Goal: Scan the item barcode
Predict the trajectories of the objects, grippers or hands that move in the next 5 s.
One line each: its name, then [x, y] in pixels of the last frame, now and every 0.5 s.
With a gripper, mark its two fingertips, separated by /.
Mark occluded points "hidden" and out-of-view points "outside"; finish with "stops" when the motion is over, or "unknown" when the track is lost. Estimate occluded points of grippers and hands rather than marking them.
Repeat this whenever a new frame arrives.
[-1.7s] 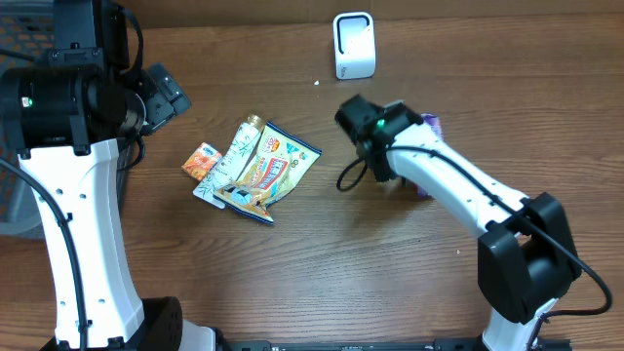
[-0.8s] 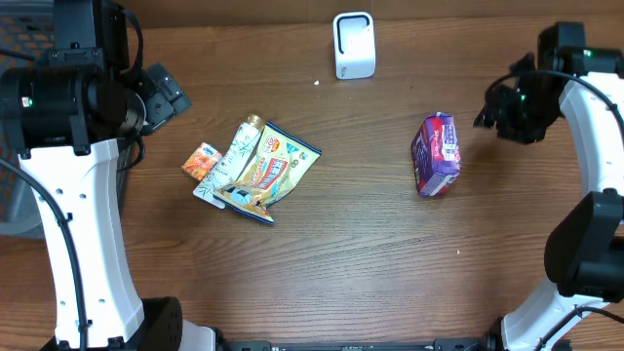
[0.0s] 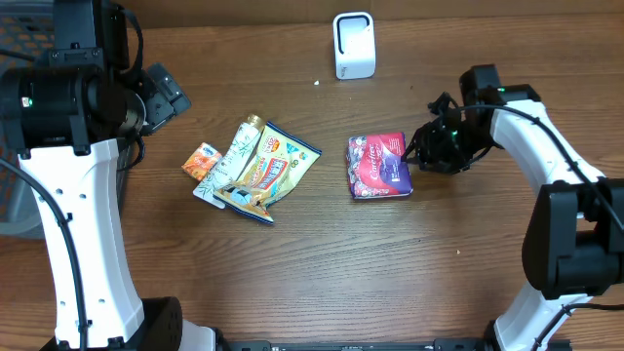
pink and purple Carefree pack: [379, 166] [379, 166] [379, 166] [379, 147] [400, 108] [411, 91] [411, 91] [413, 89] [426, 77] [417, 45] [370, 33]
robot's right gripper: [401, 165]/[418, 170] [386, 162]/[407, 163] [390, 167]/[406, 168] [395, 156]/[395, 156] [393, 63]/[393, 63] [407, 81]/[424, 92] [422, 92]/[444, 107] [420, 98]/[429, 104] [431, 97]/[431, 97] [425, 53]/[425, 53] [361, 54]/[361, 54]

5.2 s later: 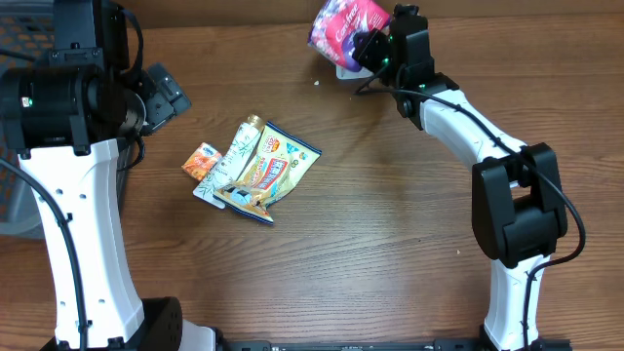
pink and purple Carefree pack: [349, 30] [370, 28] [417, 29] [537, 38] hidden hidden hidden hidden hidden hidden hidden
robot's left gripper: [116, 141]/[169, 102] [116, 141]/[169, 102] [116, 141]/[169, 102] [116, 141]/[169, 102] [116, 141]/[169, 102] [116, 141]/[169, 102] [116, 141]/[169, 102] [116, 141]/[169, 102] [116, 135]/[169, 96] [145, 147]/[196, 114] [231, 185]/[268, 171]
robot's right gripper: [359, 40]/[359, 40] [366, 37]/[366, 37] [414, 39]/[414, 39] [610, 97]/[610, 97] outside outside outside [596, 60]/[596, 106] [440, 83]/[474, 111] [374, 105]/[414, 120] [362, 113]/[403, 127]

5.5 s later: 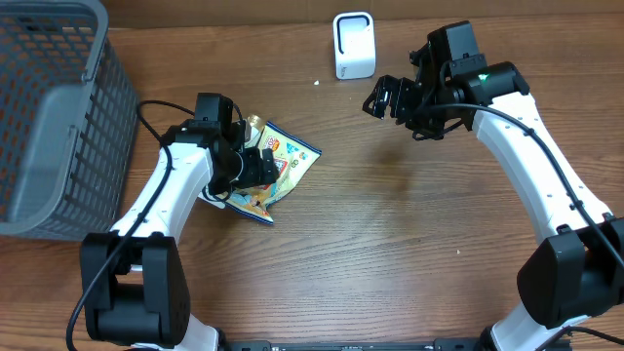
yellow snack bag: [268, 172] [290, 185] [318, 192] [322, 194] [325, 195] [335, 197] [340, 199] [340, 199] [339, 198] [338, 193] [345, 170]
robot's left gripper: [235, 183]/[273, 175] [274, 204]/[307, 202] [317, 212]/[350, 214] [280, 178]/[312, 169] [242, 168]/[260, 159] [242, 170]/[258, 162] [236, 172]/[263, 159] [233, 173]/[265, 158] [232, 173]/[265, 157] [230, 173]/[264, 157] [225, 172]/[267, 153]
robot's right gripper: [364, 113]/[405, 127] [367, 115]/[409, 129] [374, 120]/[417, 133] [372, 123]/[415, 135] [347, 175]/[352, 176] [333, 212]/[333, 212] [340, 184]/[368, 182] [343, 195]/[378, 172] [347, 223]/[364, 199] [351, 208]/[355, 205] [355, 187]/[359, 184]

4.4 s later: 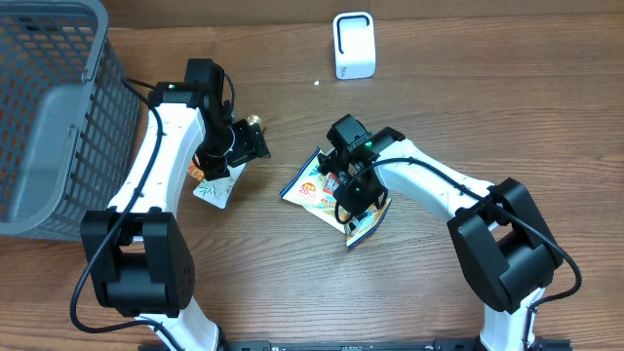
yellow snack bag: [336, 197] [343, 179] [354, 132] [379, 102] [380, 93] [380, 90] [387, 91] [372, 52] [367, 42] [366, 41] [404, 33]
robot's right gripper: [351, 210]/[355, 206] [356, 193]/[360, 190] [361, 150]/[363, 151] [377, 122]/[378, 124] [377, 111]/[377, 113] [377, 108]/[377, 111] [381, 111]/[383, 112] [375, 72]/[378, 72] [367, 57]/[370, 58] [366, 61]/[369, 61] [369, 63]/[372, 63]

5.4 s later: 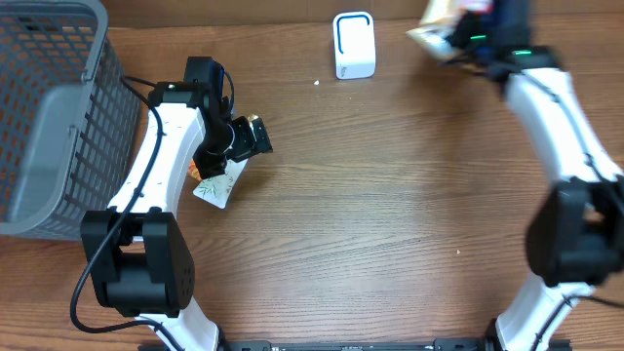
white tube with gold cap: [230, 163] [230, 163] [230, 163] [230, 163] [230, 163] [235, 166] [242, 171] [259, 177] [318, 191] [345, 197] [349, 198]
robot's left gripper: [225, 170]/[266, 151] [225, 170]/[266, 151] [225, 170]/[266, 151] [225, 170]/[266, 151] [225, 168]/[267, 149] [227, 137]/[264, 126] [229, 146]/[264, 143] [255, 162]/[273, 160] [300, 177]/[310, 173] [329, 163]/[347, 158] [258, 117]/[305, 106]
robot's right gripper: [478, 29]/[481, 31] outside outside outside outside outside stops

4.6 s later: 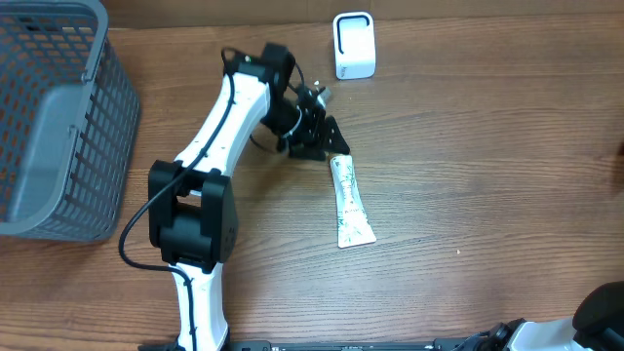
white tube with gold cap: [349, 198] [349, 198] [349, 198] [349, 198] [349, 198] [350, 198] [353, 187] [359, 127] [357, 44] [355, 25] [369, 20]
robot's left gripper: [325, 154]/[344, 149] [246, 116]/[293, 104] [234, 115]/[282, 104] stops
robot's right gripper: outside outside [620, 57]/outside [398, 137]/[437, 146] [339, 188]/[377, 177] [342, 199]/[357, 193] [350, 193]/[351, 193] [362, 114]/[362, 114] [354, 27]/[354, 27] [359, 25]/[359, 25] [369, 22]/[369, 22]

